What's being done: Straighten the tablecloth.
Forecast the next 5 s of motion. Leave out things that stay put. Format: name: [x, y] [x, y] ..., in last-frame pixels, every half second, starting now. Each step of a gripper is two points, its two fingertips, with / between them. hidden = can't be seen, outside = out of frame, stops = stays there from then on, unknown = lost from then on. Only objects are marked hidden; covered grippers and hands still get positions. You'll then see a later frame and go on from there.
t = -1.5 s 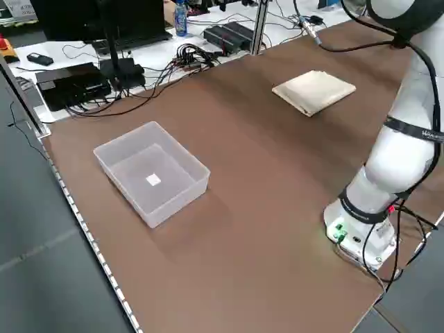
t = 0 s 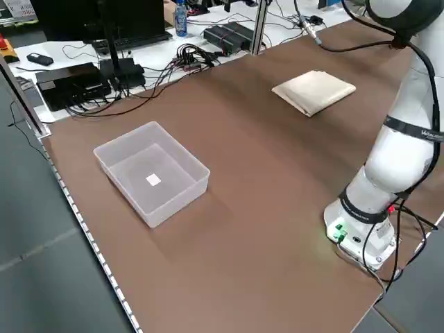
left gripper: [228, 11]/[252, 5] [232, 16]/[256, 10] [237, 22]/[260, 16] [242, 28]/[265, 22] [251, 40]/[272, 35] [261, 58]/[281, 52] [268, 71]/[287, 65] [273, 82]/[291, 75] [276, 88]/[293, 81] [278, 90]/[293, 83] [279, 92]/[293, 86]
right gripper: outside outside outside outside [334, 18]/[336, 18] [325, 39]/[327, 39] [321, 58]/[323, 58] [318, 70]/[320, 71] stops

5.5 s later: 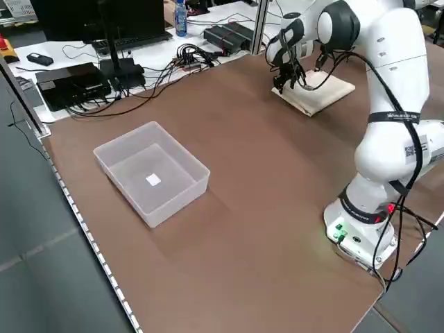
cream tablecloth: [314, 92] [314, 92] [314, 93] [315, 95] [316, 96] [317, 97] [318, 97] [322, 98] [326, 99] [331, 102] [336, 105]
left gripper: [281, 94]/[292, 88] [283, 92]/[289, 89] [287, 92]/[289, 90] [298, 93]/[300, 92] [309, 94]/[311, 94] [325, 99]/[327, 98] [341, 103]/[343, 102] [350, 108]/[352, 108] [357, 115]/[359, 114] [363, 120]/[367, 120] [359, 115]/[369, 115]

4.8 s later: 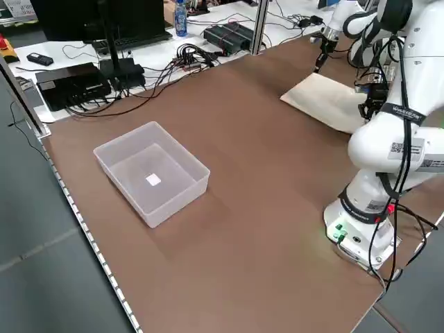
left gripper: [366, 123]/[373, 123] [349, 102]/[363, 103] [332, 82]/[354, 82] [298, 48]/[318, 48] [273, 27]/[292, 26] [255, 16]/[274, 12] outside outside [245, 9]/[266, 3] [242, 11]/[264, 6] [238, 13]/[262, 8]
right gripper: [315, 72]/[317, 73] [315, 72]/[317, 73] [314, 71]/[316, 72] [320, 55]/[322, 55] [326, 47]/[329, 48] [332, 45]/[337, 46] [338, 53]/[343, 54] [343, 68]/[346, 69] [343, 81]/[346, 83] [345, 85]/[348, 86] [346, 86]/[349, 87]

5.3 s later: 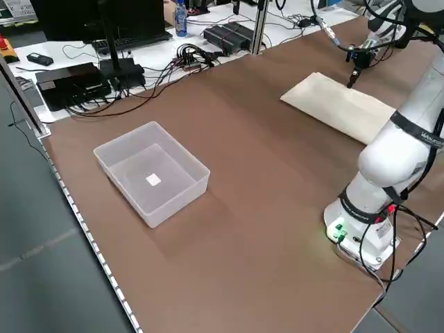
cream tablecloth: [341, 108] [341, 108] [341, 108] [341, 108] [341, 108] [341, 107] [341, 102] [341, 96] [341, 90] [343, 85] [346, 81]
right gripper: [347, 87]/[350, 88] [346, 86]/[350, 88] [346, 86]/[349, 88] [345, 87]/[348, 88] [345, 89]/[348, 90] [345, 89]/[347, 90] [344, 85]/[346, 86] [346, 80]/[348, 80] [348, 73]/[350, 74] [350, 68]/[352, 69] [353, 64]/[355, 65]

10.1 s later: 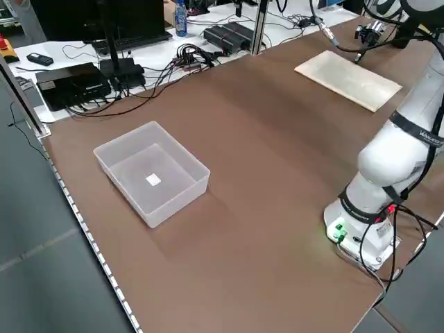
right gripper: [354, 62]/[357, 64] [353, 63]/[356, 64] [352, 64]/[355, 65] [352, 62]/[354, 63] [352, 57]/[355, 57] [353, 51]/[355, 52] [349, 48]/[351, 48] [342, 46]/[344, 46] [335, 45]/[337, 45] [328, 46]/[330, 47] [323, 48]/[325, 49]

